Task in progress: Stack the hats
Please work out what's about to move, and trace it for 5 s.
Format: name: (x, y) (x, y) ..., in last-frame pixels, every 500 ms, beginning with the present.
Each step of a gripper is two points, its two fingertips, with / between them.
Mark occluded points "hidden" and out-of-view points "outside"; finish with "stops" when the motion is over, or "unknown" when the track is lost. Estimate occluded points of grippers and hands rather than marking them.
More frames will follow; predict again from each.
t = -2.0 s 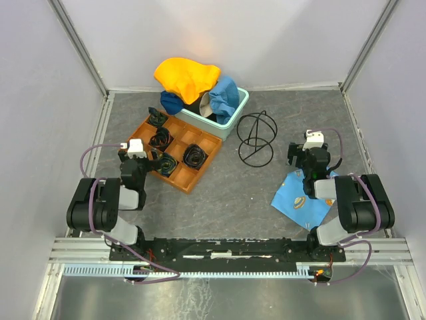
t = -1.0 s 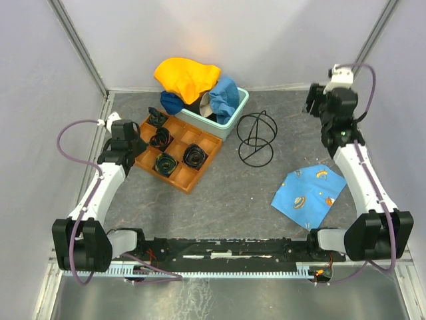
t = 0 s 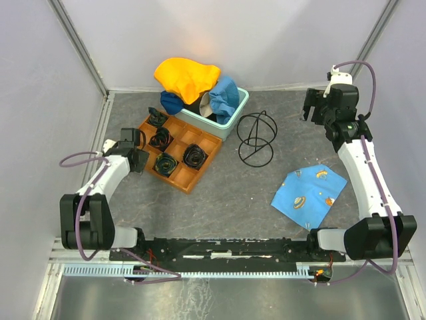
orange wooden compartment tray: (174, 150) (174, 150) (166, 151) (156, 152) (156, 152) (156, 152) (154, 150) (143, 138) (132, 127) (127, 128) (127, 128)
robot's left gripper: (141, 168)/(144, 160) (141, 169)/(143, 165) (123, 163)/(126, 158) (104, 133)/(112, 125) (134, 138)/(140, 132) (155, 178)/(160, 170) (148, 186)/(154, 177) (126, 166)/(133, 159) (97, 153)/(106, 148) (87, 141)/(100, 134) (145, 137)/(160, 131)
robot's right gripper: (306, 110)/(330, 113) (305, 111)/(329, 113) (303, 111)/(327, 114) (300, 112)/(322, 114) (299, 112)/(321, 114) (296, 111)/(318, 113) (296, 111)/(319, 114) (296, 111)/(318, 114) (294, 115)/(315, 117) (294, 113)/(316, 116) (294, 152)/(315, 158)

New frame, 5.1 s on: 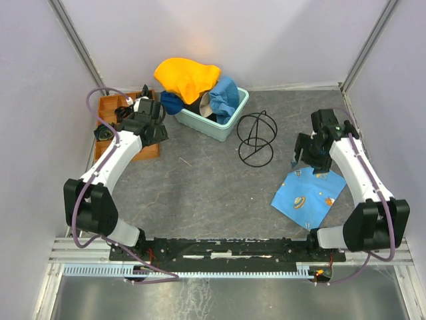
teal plastic bin: (208, 109) (208, 109) (208, 109) (208, 109) (208, 109) (208, 109) (208, 109) (208, 109) (210, 108) (208, 111) (190, 111)
blue patterned cloth: (309, 195) (309, 195) (308, 193) (310, 167) (310, 127) (310, 114) stops
yellow bucket hat: (186, 78) (186, 78) (186, 78) (186, 78) (186, 78) (186, 78) (186, 78) (186, 78) (191, 74) (201, 74) (186, 73)
light blue bucket hat: (224, 99) (224, 99) (224, 99) (224, 99) (224, 99) (224, 99) (224, 99) (224, 99) (225, 98) (220, 108) (200, 109)
robot's left gripper: (147, 143)/(161, 137) (145, 135)/(160, 129) (139, 134)/(154, 128) (134, 137)/(148, 129) (138, 135)/(154, 128) (146, 131)/(163, 123) (172, 132)/(186, 122) (186, 124)/(198, 113) (194, 116)/(200, 110) (187, 110)/(190, 109) (152, 109)/(155, 108)
robot's right gripper: (293, 166)/(312, 172) (296, 182)/(314, 192) (294, 184)/(311, 193) (297, 158)/(314, 166) (299, 102)/(313, 110) (302, 84)/(317, 94) (297, 116)/(315, 126) (282, 152)/(298, 158) (284, 154)/(302, 160) (283, 154)/(301, 160) (282, 151)/(300, 157)

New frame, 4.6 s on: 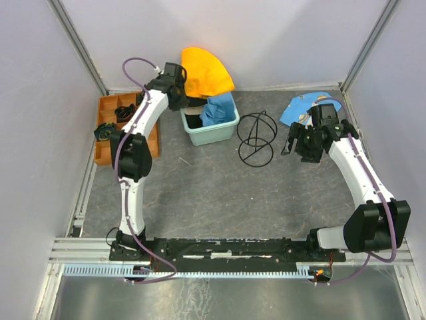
teal plastic bin: (208, 112) (182, 111) stops
yellow bucket hat: (204, 74) (179, 73) (175, 73) (177, 74) (180, 75) (180, 75) (180, 75) (181, 76) (169, 67) (176, 72) (194, 78)
light blue bucket hat: (218, 111) (192, 109) (187, 110) stops
robot's left gripper: (180, 108)/(183, 107) (152, 109)/(155, 108) (153, 110)/(159, 110) (144, 107)/(156, 105) (137, 88)/(152, 73) (157, 88)/(169, 72) (160, 88)/(169, 75) (167, 82)/(167, 82) (159, 61)/(159, 61) (166, 51)/(166, 51) (181, 47)/(181, 47)
robot's right gripper: (282, 153)/(300, 160) (282, 151)/(300, 157) (279, 148)/(297, 153) (276, 150)/(294, 155) (277, 151)/(296, 156) (279, 150)/(298, 155) (280, 149)/(300, 153) (283, 148)/(303, 152) (288, 131)/(309, 135) (268, 105)/(284, 107) (254, 79)/(254, 89)

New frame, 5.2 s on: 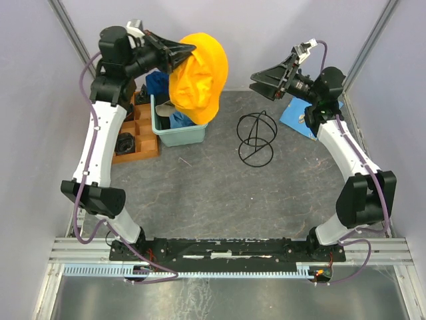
yellow bucket hat: (198, 78) (232, 87) (256, 105) (255, 116) (260, 129) (262, 133) (263, 137) (260, 139) (256, 141) stops
robot's left gripper: (196, 48)/(196, 48) (224, 61)/(224, 61) (248, 79)/(248, 79) (255, 90)/(255, 90) (261, 106)/(263, 102) (262, 105)/(269, 89) (259, 100)/(265, 83) (237, 99)/(243, 83) (222, 112)/(229, 98) (196, 115)/(204, 102) (162, 101)/(171, 89)
robot's right gripper: (251, 77)/(250, 85) (283, 82)/(286, 91) (291, 103)/(303, 112) (293, 109)/(306, 118) (289, 120)/(297, 132) (285, 123)/(288, 135) (283, 132)/(284, 135) (282, 140)/(282, 140) (280, 144)/(280, 145) (288, 134)/(294, 141) (299, 131)/(307, 138)

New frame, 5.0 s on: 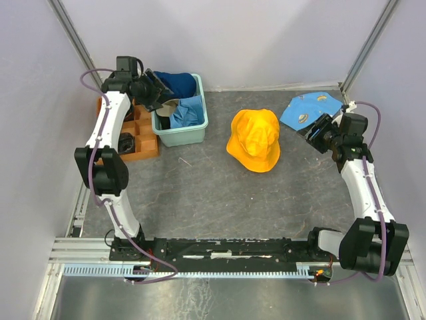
light blue bucket hat: (187, 113) (187, 113) (187, 113) (187, 113) (187, 113) (187, 112) (182, 101) (190, 75) (229, 68) (251, 68) (256, 67)
robot's left gripper: (162, 105)/(172, 93) (162, 103)/(169, 94) (164, 118)/(172, 112) (167, 118)/(177, 113) (166, 118)/(177, 114) (173, 115)/(175, 114) (177, 93)/(177, 93) (172, 51)/(172, 51) (219, 42)/(219, 42) (242, 40)/(242, 40) (248, 40)/(248, 40)
robot's right gripper: (299, 132)/(307, 139) (300, 129)/(308, 136) (300, 130)/(308, 137) (300, 130)/(308, 137) (299, 129)/(308, 137) (299, 130)/(308, 137) (300, 122)/(309, 130) (288, 79)/(296, 85) (278, 89)/(281, 96) (278, 86)/(280, 90) (275, 91)/(278, 95)

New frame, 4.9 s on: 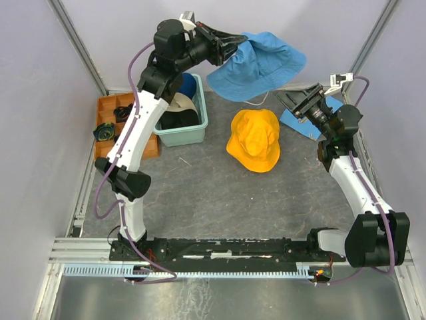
light blue bucket hat: (256, 67) (257, 74) (259, 73) (258, 75) (257, 78) (255, 81) (252, 85) (253, 101) (256, 112) (257, 121) (257, 129)
robot's left gripper: (247, 39)/(247, 39) (251, 47)/(251, 47) (252, 45)/(252, 45) (253, 48)/(253, 48) (253, 52)/(253, 52) (242, 53)/(242, 53) (240, 65)/(240, 65) (236, 81)/(236, 81) (241, 90)/(241, 90) (245, 97)/(245, 97) (235, 102)/(245, 92)
robot's right gripper: (275, 92)/(278, 95) (270, 92)/(273, 96) (269, 96)/(273, 99) (265, 95)/(269, 99) (267, 96)/(267, 96) (266, 98)/(266, 98) (262, 91)/(262, 91) (264, 105)/(264, 105) (271, 124)/(271, 124) (269, 139)/(269, 139) (270, 147)/(270, 147)

